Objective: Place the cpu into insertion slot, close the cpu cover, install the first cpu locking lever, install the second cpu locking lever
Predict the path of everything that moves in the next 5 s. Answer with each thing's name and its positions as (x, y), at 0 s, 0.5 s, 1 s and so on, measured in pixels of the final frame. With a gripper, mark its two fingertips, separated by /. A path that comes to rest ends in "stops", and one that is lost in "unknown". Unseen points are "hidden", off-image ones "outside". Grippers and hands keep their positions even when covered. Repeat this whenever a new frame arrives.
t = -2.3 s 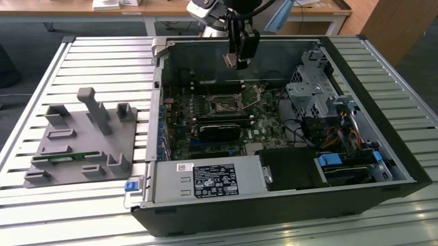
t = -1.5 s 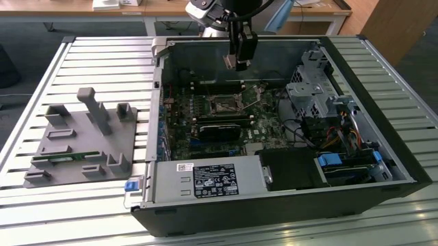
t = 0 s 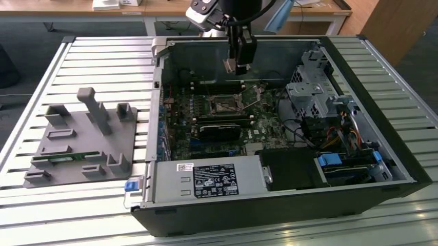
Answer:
silver CPU chip: (235, 64) (235, 66) (235, 67) (235, 68) (235, 69) (235, 71) (235, 72) (235, 73) (234, 74) stops
gripper: (239, 79)/(234, 66) (239, 81)/(234, 67) (239, 82)/(234, 68) (238, 83)/(233, 70) (238, 84)/(233, 71) (238, 85)/(233, 72) (238, 86)/(233, 72) (238, 87)/(233, 73) (238, 88)/(233, 75) stops

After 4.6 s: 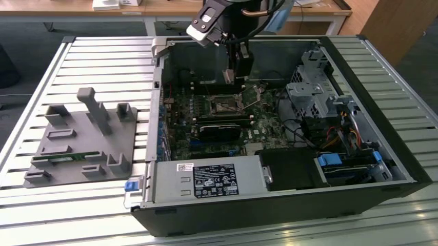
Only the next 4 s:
silver CPU chip: (234, 75) (234, 77) (233, 78) (233, 79) (233, 80) (233, 81) (232, 82) stops
gripper: (237, 90)/(233, 76) (237, 91)/(233, 78) (237, 92)/(232, 79) (237, 93)/(232, 80) (237, 94)/(232, 81) (236, 95)/(232, 82) (235, 96)/(231, 83) stops

